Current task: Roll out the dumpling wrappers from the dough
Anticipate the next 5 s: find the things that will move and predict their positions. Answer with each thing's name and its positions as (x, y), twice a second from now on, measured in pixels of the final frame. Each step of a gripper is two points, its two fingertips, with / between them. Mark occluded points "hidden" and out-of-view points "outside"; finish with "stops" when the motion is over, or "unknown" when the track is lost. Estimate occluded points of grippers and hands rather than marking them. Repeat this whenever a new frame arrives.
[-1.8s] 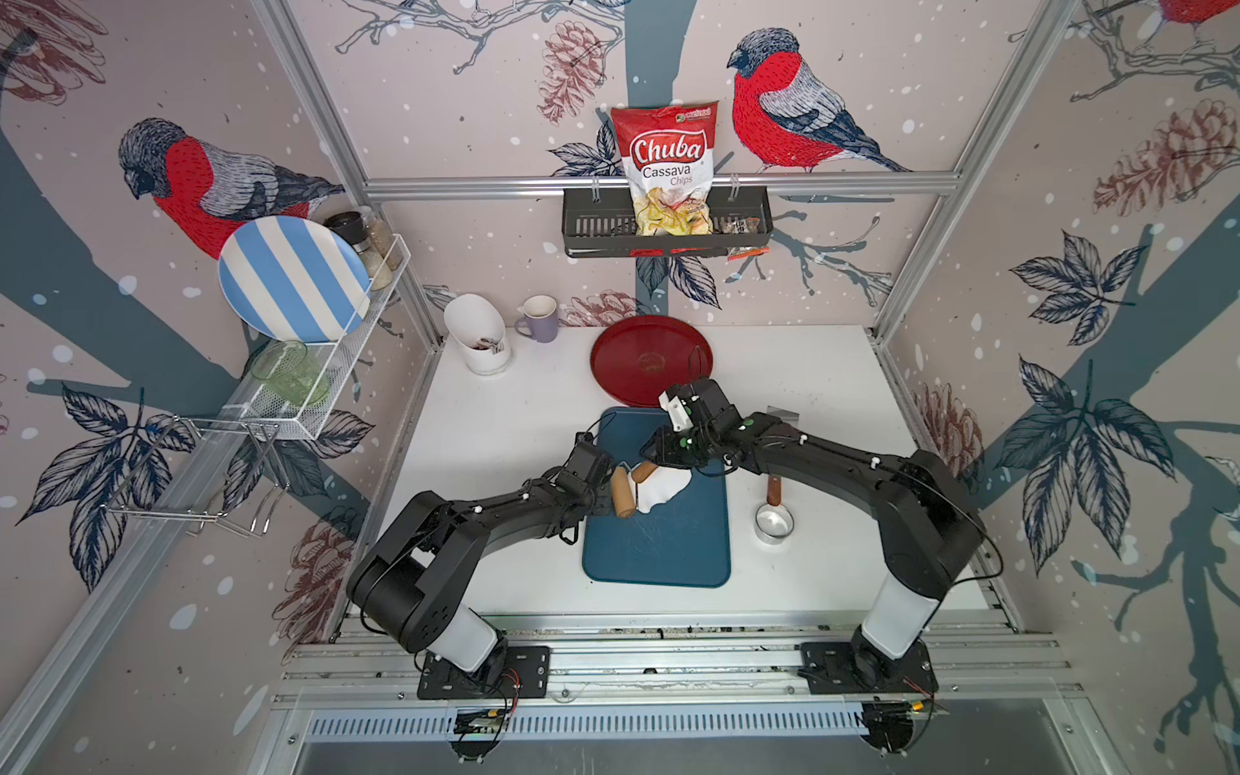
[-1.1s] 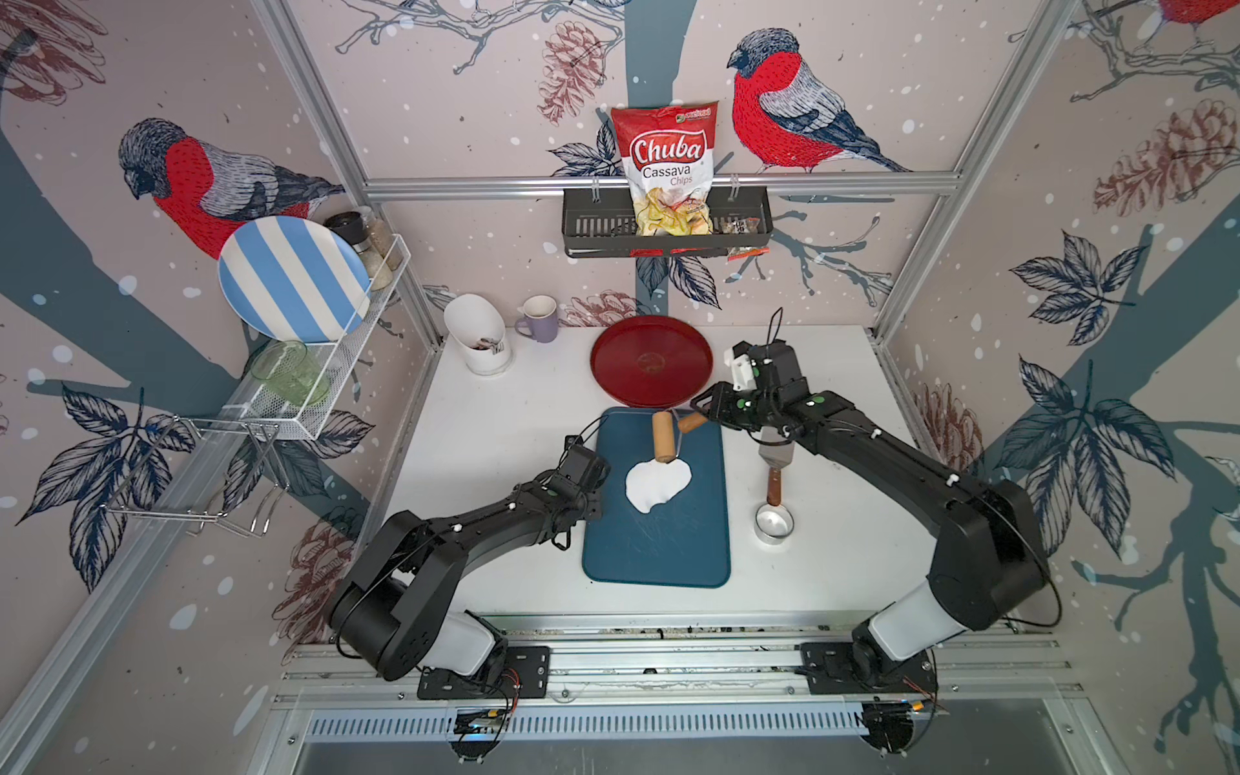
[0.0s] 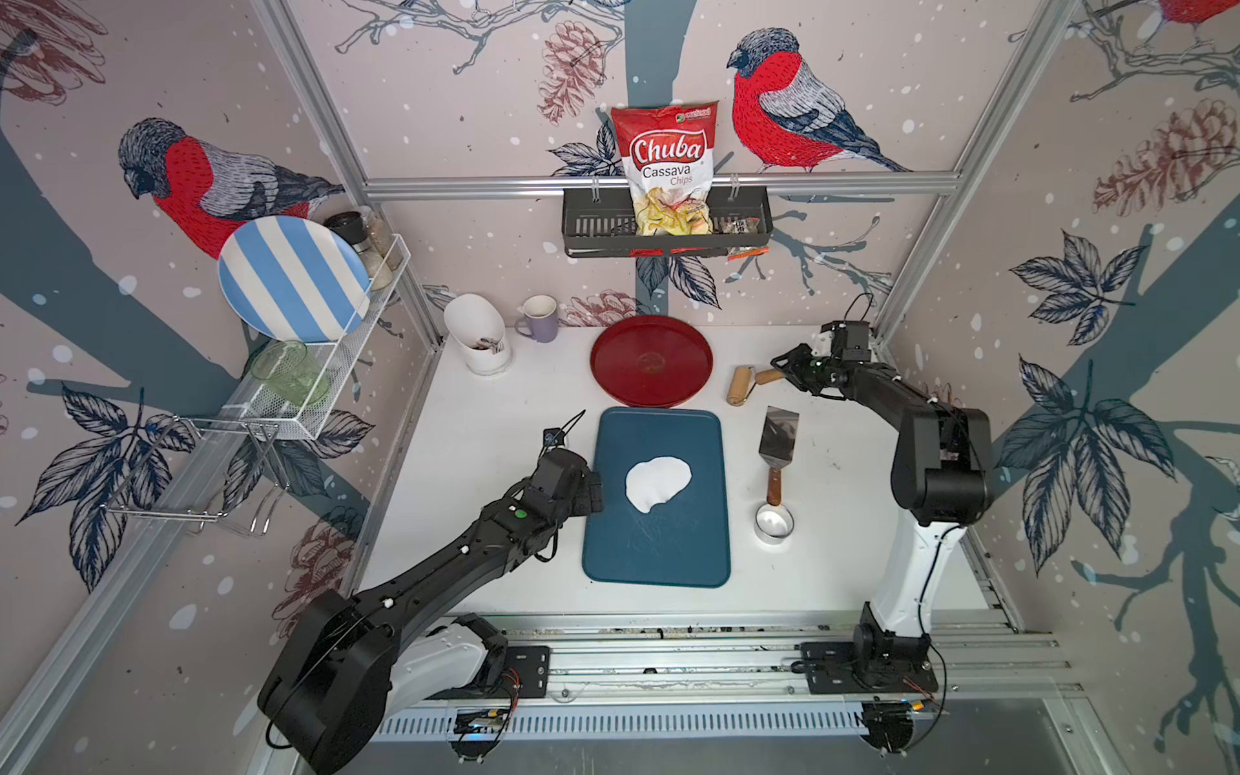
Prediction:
metal ring cutter: (773, 523) (773, 523) (773, 523) (773, 523) (773, 523) (773, 523) (773, 523) (773, 523) (773, 523) (771, 517) (734, 521)
robot's right gripper: (771, 362)/(778, 370) (779, 376)/(789, 389) (794, 377)/(810, 397) (804, 391)/(825, 411) (787, 431)/(816, 447) (794, 492)/(824, 508) (786, 513)/(809, 524) (786, 523)/(799, 530) (789, 524)/(795, 527) (790, 523)/(792, 524) (749, 523)/(751, 523)

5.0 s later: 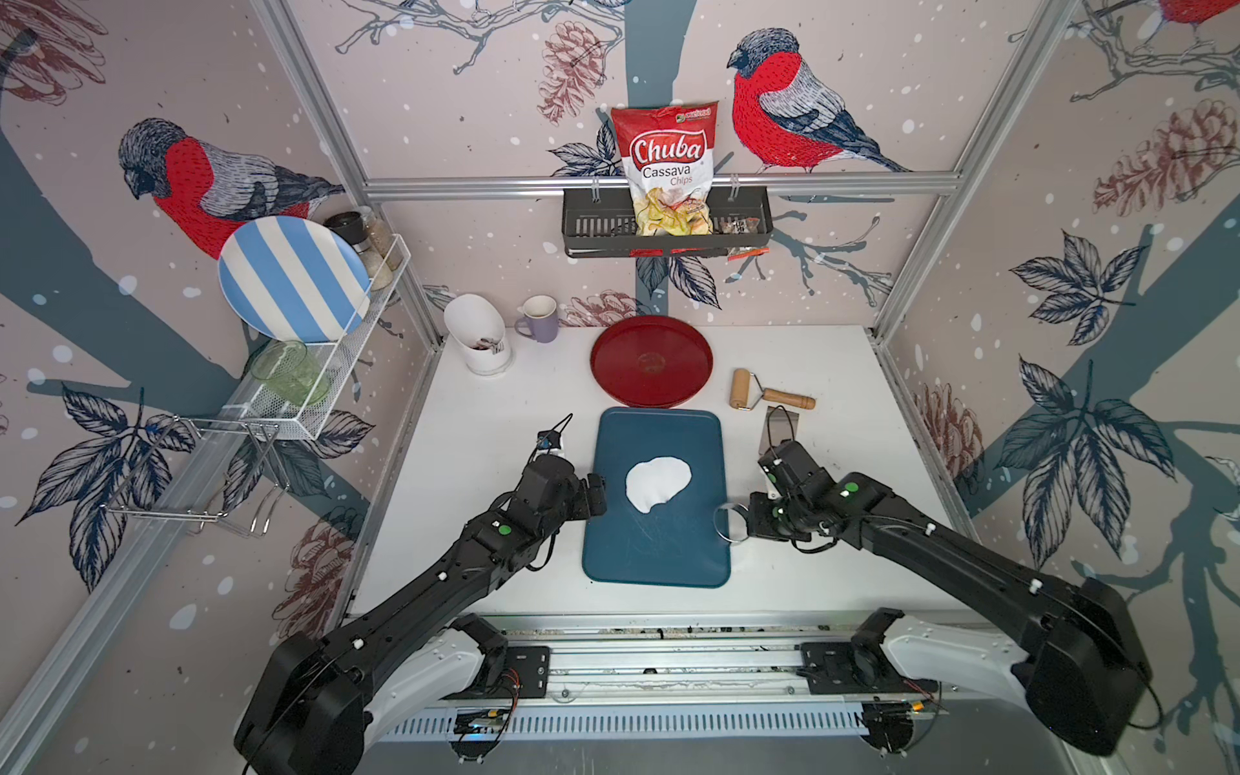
metal ring cutter: (734, 521) (697, 490) (659, 459) (649, 467) (649, 472) stops
robot's left gripper: (559, 483)/(603, 479) (567, 478)/(608, 476) (577, 480)/(614, 478) (578, 484)/(615, 483) (582, 483)/(616, 481) (586, 482)/(618, 481) (591, 482)/(620, 481) (617, 475)/(634, 475) (626, 476)/(637, 476) (636, 475)/(637, 475) (638, 478)/(639, 478)
robot's right gripper: (749, 523)/(751, 523) (707, 472)/(708, 472) (675, 456)/(677, 456) (663, 463)/(665, 463) (662, 468)/(663, 468) stops

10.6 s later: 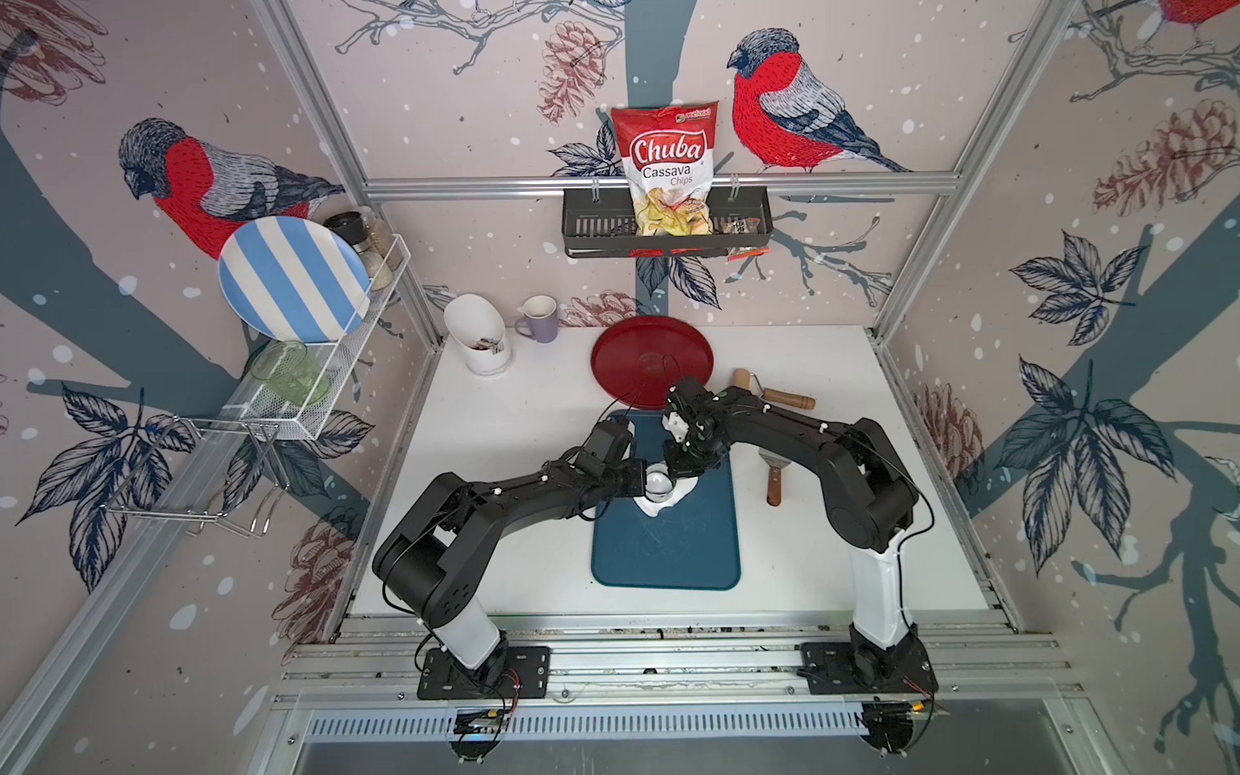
metal ring cutter: (659, 482) (655, 482) (655, 482) (655, 481) (654, 478) (653, 470) (661, 446) (712, 429) (739, 422) stops
robot's left gripper: (641, 479)/(642, 479) (636, 482)/(636, 482) (637, 480)/(638, 480) (636, 479)/(637, 479) (636, 476)/(636, 476) (632, 472)/(636, 472) (607, 471)/(626, 471) (571, 475)/(614, 471) stops
robot's right gripper: (674, 477)/(675, 477) (667, 479)/(669, 479) (669, 478)/(671, 477) (668, 475)/(669, 475) (667, 472)/(669, 472) (667, 465)/(669, 465) (667, 445)/(669, 445) (718, 427)/(720, 427) (760, 421)/(761, 421) (751, 422)/(763, 424) (746, 403)/(768, 407)

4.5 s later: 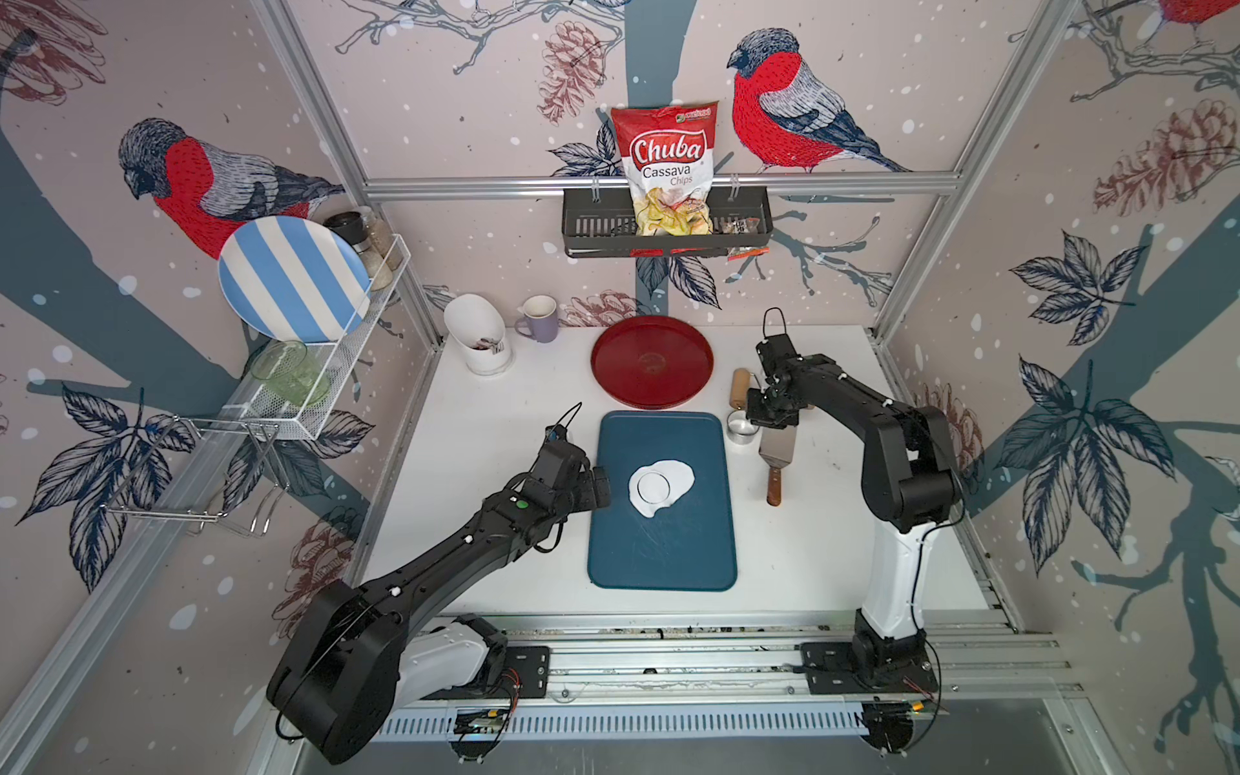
robot's left gripper: (563, 485)/(606, 478) (571, 484)/(610, 479) (598, 495)/(632, 492) (614, 498)/(639, 495) (623, 499)/(642, 497) stops
robot's right gripper: (751, 422)/(763, 424) (746, 403)/(768, 407) (717, 410)/(756, 415) (744, 415)/(779, 415) (759, 417)/(795, 417) stops

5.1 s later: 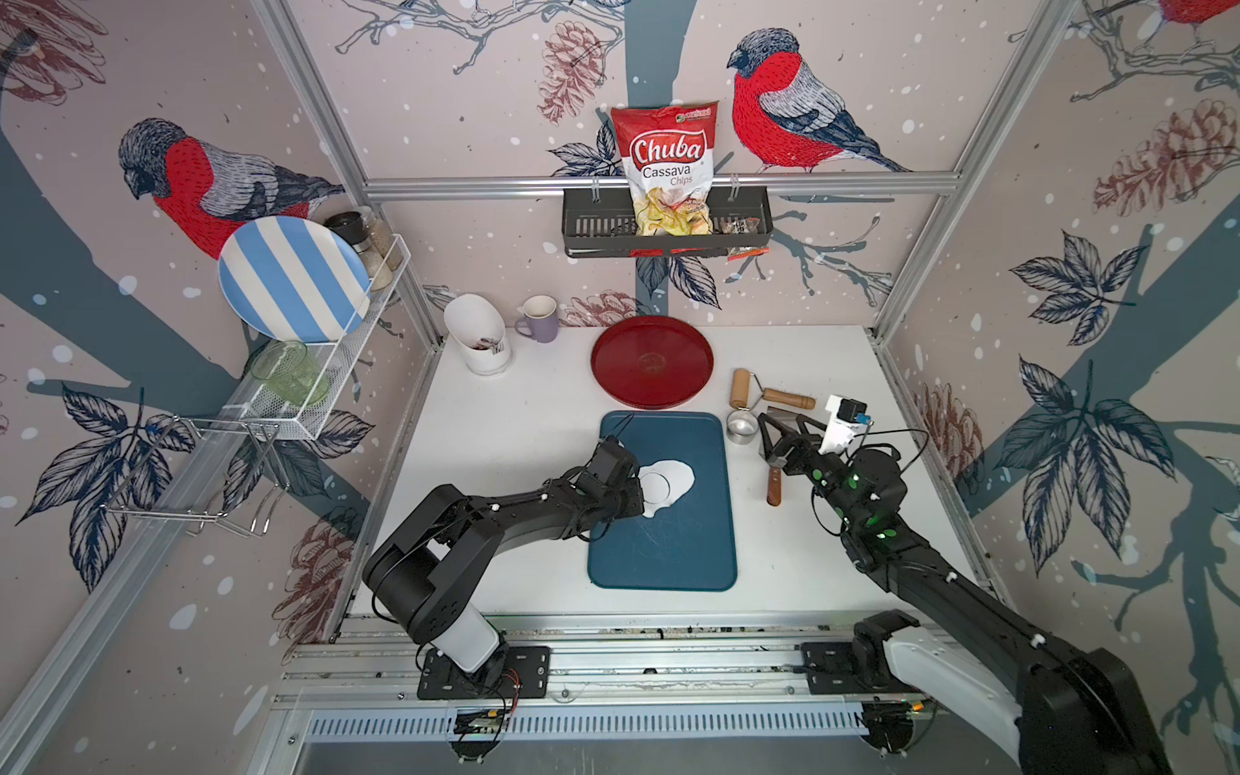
robot's left gripper: (632, 498)/(642, 497) (635, 498)/(640, 497) (637, 495)/(640, 495) (637, 496)/(640, 495) (636, 496)/(638, 496) (639, 491)/(641, 490) (644, 484)/(645, 484) (648, 478)/(650, 478) (657, 471)/(659, 471) (670, 463)/(671, 463) (680, 458)/(681, 458)

